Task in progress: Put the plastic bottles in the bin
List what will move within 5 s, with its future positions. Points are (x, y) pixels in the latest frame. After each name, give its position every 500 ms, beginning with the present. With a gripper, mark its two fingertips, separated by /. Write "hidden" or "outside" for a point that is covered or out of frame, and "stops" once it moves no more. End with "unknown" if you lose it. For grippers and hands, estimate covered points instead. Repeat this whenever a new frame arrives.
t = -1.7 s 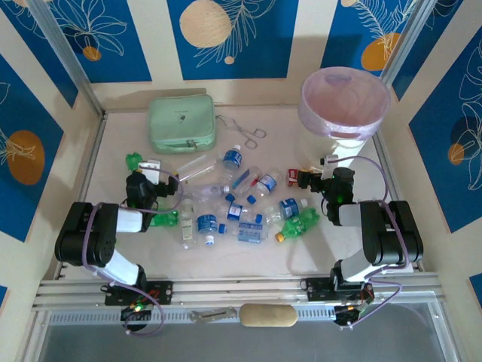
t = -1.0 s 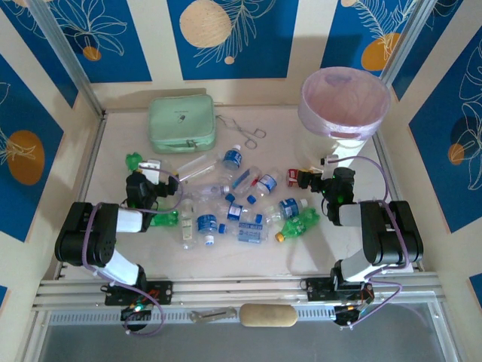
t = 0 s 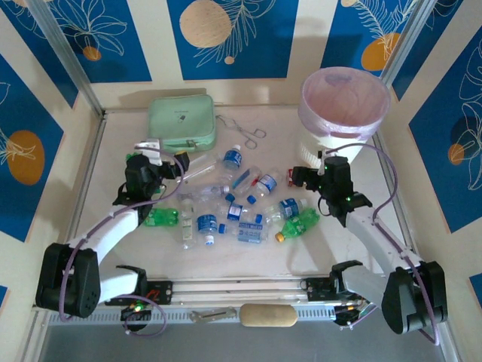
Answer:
green bottle with yellow cap: (299, 225) (299, 225) (299, 226) (299, 227) (300, 229) (294, 179) (310, 102) (339, 86) (336, 98) hidden hidden
robot's left gripper: (159, 152)/(184, 152) (198, 175)/(220, 176) (202, 171)/(224, 172) (199, 170)/(221, 171) (193, 172)/(215, 172) (178, 171)/(200, 166) (164, 171)/(187, 165) (172, 174)/(194, 171) (174, 175)/(195, 172) (173, 175)/(195, 172) (167, 194)/(191, 191)
robot's right gripper: (299, 171)/(324, 173) (299, 208)/(325, 220) (295, 220)/(316, 237) (293, 218)/(308, 232) (298, 220)/(309, 229) (287, 173)/(302, 176) (302, 100)/(317, 102) (339, 80)/(353, 84) (332, 88)/(349, 93) (323, 72)/(351, 78) (275, 114)/(304, 109)

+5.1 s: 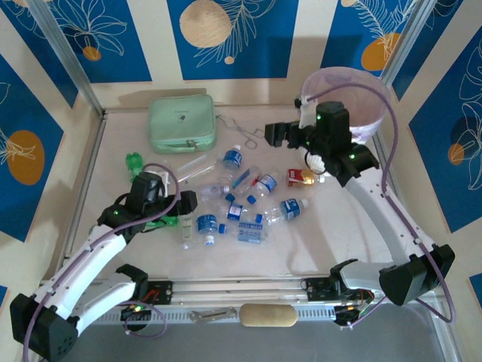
clear bottle with white label: (188, 224) (188, 224) (188, 224) hidden hidden hidden (230, 170) (232, 170) (259, 136) (311, 93) (342, 84)
robot's left gripper: (168, 201)/(193, 198) (173, 227)/(199, 225) (177, 233)/(199, 234) (182, 234)/(195, 235) (183, 214)/(197, 216) (213, 188)/(225, 191) (227, 182)/(238, 186) (225, 181)/(240, 186) (196, 181)/(217, 182) (178, 187)/(196, 178) (186, 186)/(203, 179)
robot's right gripper: (270, 126)/(297, 122) (250, 166)/(273, 165) (248, 164)/(271, 163) (248, 163)/(271, 163) (243, 165)/(264, 164) (231, 161)/(245, 159) (222, 167)/(235, 164) (222, 170)/(232, 168) (242, 143)/(254, 142) (304, 82)/(322, 82) (340, 74)/(358, 77)

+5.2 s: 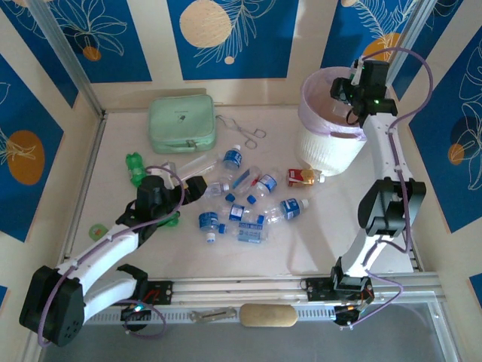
clear bottle with white label: (346, 90) (341, 104) hidden hidden hidden hidden hidden hidden hidden hidden hidden
green bottle with yellow cap: (156, 218) (156, 218) (156, 218) (156, 218) (156, 218) (155, 219) (155, 218) (164, 187) (208, 169) (238, 171) (241, 170)
robot's left gripper: (186, 187)/(204, 180) (180, 191)/(199, 184) (162, 198)/(184, 187) (142, 217)/(163, 198) (151, 229)/(161, 203) (156, 232)/(161, 209) (158, 227)/(161, 215) (161, 184)/(168, 173) (215, 166)/(224, 167) (241, 175)/(249, 180) (242, 174)/(251, 181)
robot's right gripper: (339, 86)/(356, 90) (330, 88)/(357, 94) (318, 77)/(349, 79) (260, 137)/(285, 130) (255, 152)/(278, 145) (255, 152)/(278, 145) (254, 154)/(277, 147) (249, 158)/(270, 153) (245, 151)/(263, 149) (240, 145)/(252, 144) (236, 145)/(242, 144)

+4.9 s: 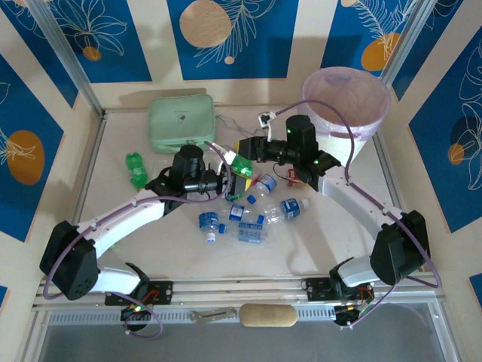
green bottle with yellow cap: (240, 171) (244, 167) (299, 120) (343, 84) (340, 101) hidden hidden hidden hidden hidden hidden
robot's left gripper: (243, 175)/(250, 181) (235, 169)/(251, 180) (187, 179)/(207, 176) (183, 185)/(202, 179) (181, 185)/(201, 178) (177, 189)/(197, 182) (150, 173)/(175, 164) (133, 167)/(157, 156) (125, 172)/(145, 163) (129, 179)/(147, 171) (134, 179)/(146, 174)
robot's right gripper: (236, 145)/(242, 144) (241, 142)/(247, 142) (304, 83)/(311, 84) (361, 56)/(370, 59) (351, 75)/(360, 78) (339, 71)/(367, 78) (296, 96)/(324, 96) (259, 149)/(282, 148) (256, 159)/(279, 159) stops

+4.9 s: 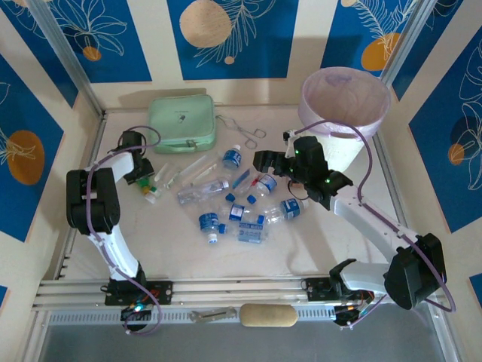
green bottle with yellow cap: (139, 173) (142, 152) (194, 147) (228, 159) (233, 164) (240, 165) (264, 148) (313, 106) (350, 77) (341, 96) hidden
robot's left gripper: (135, 179)/(146, 174) (137, 160)/(149, 154) (193, 150)/(202, 150) (229, 162)/(236, 165) (238, 167)/(244, 170) (238, 167)/(247, 172) (218, 162)/(233, 168) (197, 174)/(218, 173) (197, 178)/(217, 176) stops
robot's right gripper: (258, 156)/(281, 157) (254, 159)/(276, 160) (242, 146)/(260, 147) (235, 148)/(250, 148) (233, 150)/(244, 149) (234, 150)/(242, 150) (265, 137)/(275, 138) (325, 79)/(339, 81) (351, 65)/(367, 69) (340, 83)/(355, 87) (333, 75)/(359, 83)

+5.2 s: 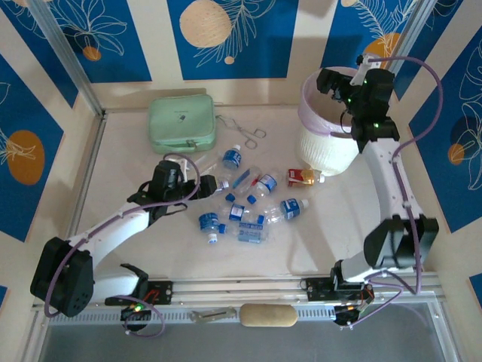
blue-labelled bottle with white cap: (208, 219) (208, 219) (208, 219) (208, 219) (209, 209) (215, 186) (223, 171) (231, 170) (233, 169) (269, 138) (298, 112)
robot's left gripper: (192, 186)/(213, 182) (185, 205)/(210, 201) (196, 219)/(221, 220) (197, 221)/(217, 222) (196, 215)/(213, 216) (208, 182)/(224, 187) (221, 167)/(234, 172) (231, 169)/(242, 174) (227, 166)/(244, 173) (187, 169)/(205, 163) (187, 182)/(205, 172)
robot's right gripper: (326, 72)/(354, 79) (273, 129)/(296, 130) (261, 140)/(283, 141) (259, 141)/(281, 143) (259, 141)/(280, 143) (243, 147)/(259, 149) (225, 154)/(237, 154) (222, 156)/(232, 155) (224, 155)/(231, 155) (248, 139)/(257, 139) (310, 89)/(325, 90)

